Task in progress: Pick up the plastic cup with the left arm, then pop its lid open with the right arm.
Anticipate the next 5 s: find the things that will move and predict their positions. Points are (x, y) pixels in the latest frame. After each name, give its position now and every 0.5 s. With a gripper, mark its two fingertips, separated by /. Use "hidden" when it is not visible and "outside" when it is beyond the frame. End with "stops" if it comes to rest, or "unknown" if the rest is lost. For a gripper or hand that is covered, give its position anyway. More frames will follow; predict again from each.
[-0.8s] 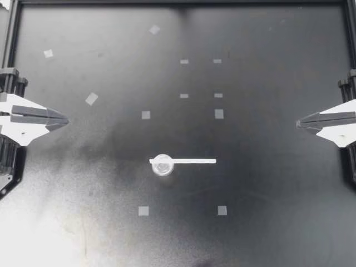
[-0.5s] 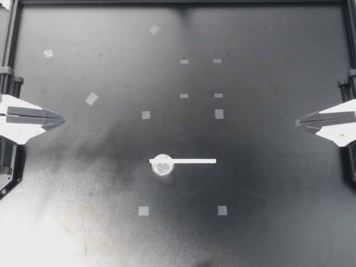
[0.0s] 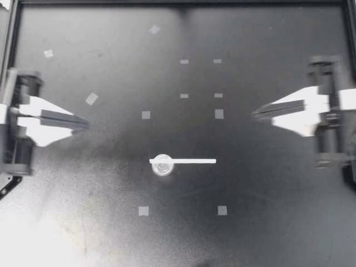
clear plastic cup with lid: (162, 165) (162, 165) (162, 165) (162, 165) (162, 165) (162, 165) (162, 165) (162, 165) (164, 167) (165, 168) (163, 156)
robot's left gripper: (77, 121)/(77, 121) (110, 133)/(110, 137) (118, 130)/(117, 153) (133, 139)/(133, 164) (144, 148)/(143, 174) (147, 150)/(146, 178) (151, 151)/(150, 179) (154, 152)/(154, 179) (157, 151)/(157, 179) (159, 152)/(158, 179) (158, 160)/(158, 170)
robot's right gripper: (268, 110)/(268, 110) (208, 130)/(208, 130) (182, 153)/(182, 153) (177, 158)/(177, 158) (172, 162)/(172, 162) (170, 162)/(170, 162) (170, 163)/(170, 163) (171, 164)/(171, 164) (177, 165)/(177, 165) (176, 165)/(176, 165) (177, 164)/(177, 163)

